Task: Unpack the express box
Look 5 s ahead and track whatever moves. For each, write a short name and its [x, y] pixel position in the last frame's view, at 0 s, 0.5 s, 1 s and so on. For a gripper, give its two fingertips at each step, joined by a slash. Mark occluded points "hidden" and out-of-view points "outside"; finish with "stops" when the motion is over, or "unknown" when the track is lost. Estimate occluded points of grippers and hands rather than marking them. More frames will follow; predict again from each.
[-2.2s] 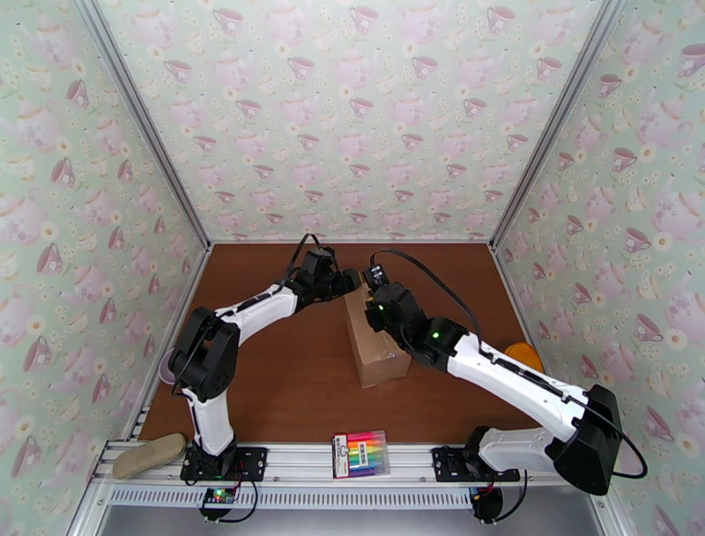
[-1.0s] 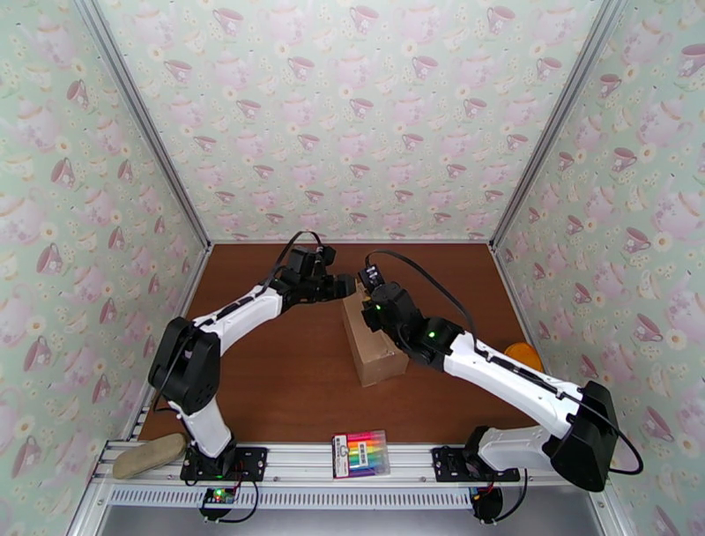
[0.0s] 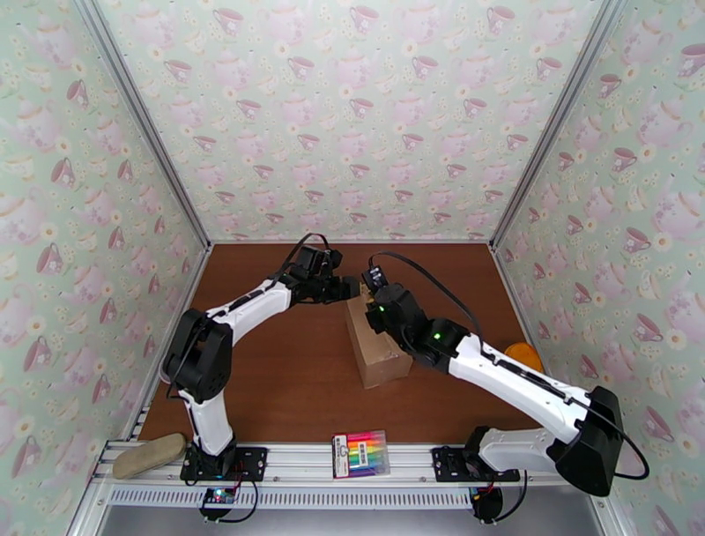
yellow and black utility knife: [373, 302] [375, 304] [376, 306] [378, 309] [375, 309] [372, 310] [371, 310] [371, 310] [372, 310] [374, 314] [376, 318]
right gripper: [370, 306]/[378, 302] [372, 308]/[380, 305] [373, 310]/[381, 307] [374, 313]/[382, 310] [371, 313]/[379, 310] [368, 314]/[376, 310] [368, 314]/[376, 310] [368, 314]/[376, 310] [369, 314]/[377, 310] [370, 318]/[378, 314] [372, 322]/[379, 318]

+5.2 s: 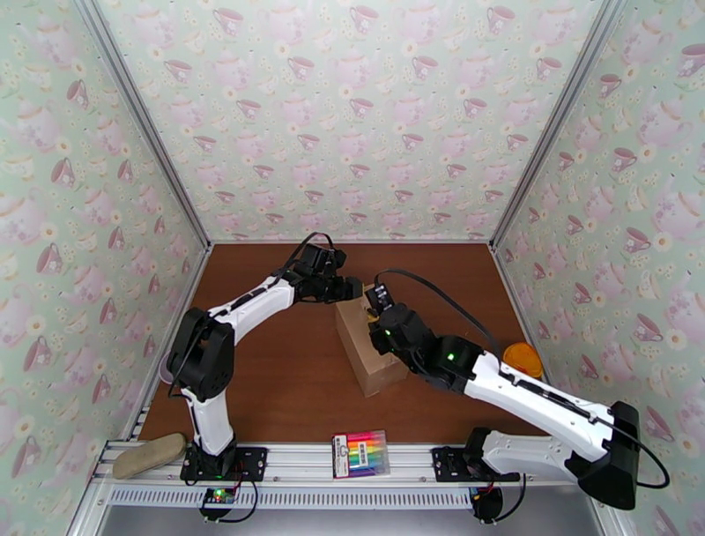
yellow and black utility knife: [377, 320] [380, 325] [378, 328] [379, 331] [382, 334] [386, 336] [387, 337] [383, 337] [379, 336] stops
right gripper: [372, 324]/[380, 320] [376, 330]/[383, 325] [374, 333]/[382, 328] [376, 336]/[384, 331] [379, 338]/[386, 334] [382, 340]/[390, 336] [383, 342]/[391, 337] [380, 341]/[388, 337] [376, 340]/[383, 336] stops

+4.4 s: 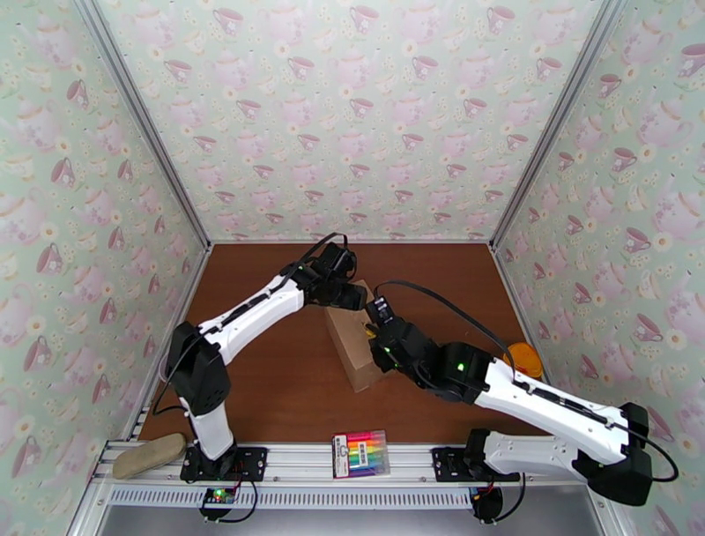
brown cardboard box: [361, 334] [363, 333] [367, 330] [363, 329] [361, 329] [361, 327] [361, 326] [362, 325] [362, 321] [363, 316] [363, 315]
left gripper: [363, 308]/[367, 293] [369, 304]/[371, 289] [373, 297]/[374, 284] [342, 285]/[341, 271] [338, 370]/[337, 354] [371, 391]/[366, 376] [391, 381]/[385, 368] [394, 374]/[387, 362] [396, 371]/[389, 360] [394, 365]/[387, 354] [390, 366]/[382, 354]

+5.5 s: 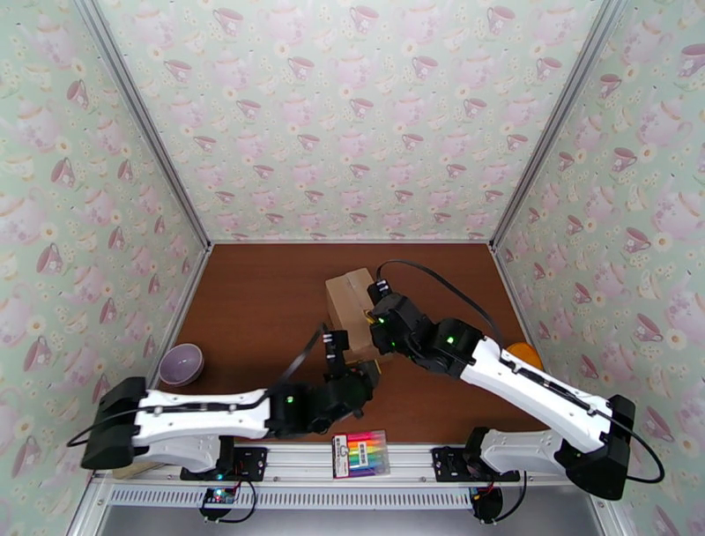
yellow and black utility knife: [377, 321] [376, 324] [376, 326] [377, 321] [376, 325] [376, 328] [377, 329] [377, 331] [378, 336] stops
left gripper: [381, 373]/[374, 360] [341, 318]/[335, 303] [369, 275]/[366, 260] [371, 287]/[369, 274] stops
right gripper: [373, 325]/[381, 321] [374, 328]/[381, 324] [374, 331]/[382, 325] [379, 328]/[385, 323] [377, 333]/[384, 327] [377, 335]/[383, 329] [377, 335]/[383, 330] [377, 339]/[383, 333] [378, 344]/[384, 339] stops

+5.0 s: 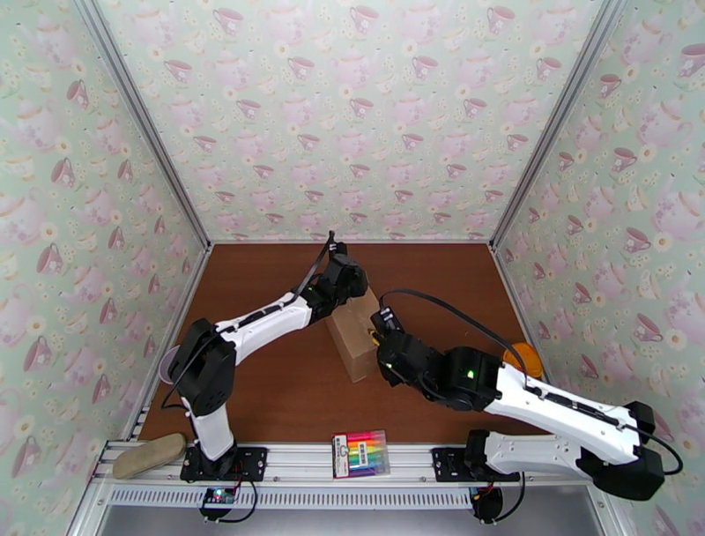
yellow and black utility knife: [379, 342] [380, 347] [384, 354] [386, 356] [391, 352] [409, 335] [419, 324] [423, 318] stops
left gripper: [368, 286]/[365, 274] [368, 285]/[365, 272] [367, 283]/[364, 271] [366, 282]/[362, 269] [364, 279]/[361, 265] [365, 272]/[360, 259] [354, 276]/[350, 262] [342, 290]/[337, 276] [330, 295]/[324, 282] [319, 300]/[313, 287] [318, 299]/[312, 286]
right gripper: [379, 349]/[386, 343] [380, 353]/[387, 348] [382, 359]/[390, 354] [385, 361]/[393, 356] [390, 357]/[398, 352] [405, 338]/[413, 335] [415, 326]/[423, 324] [420, 320]/[428, 317] [422, 317]/[429, 313] [424, 315]/[431, 310] [420, 314]/[432, 307]

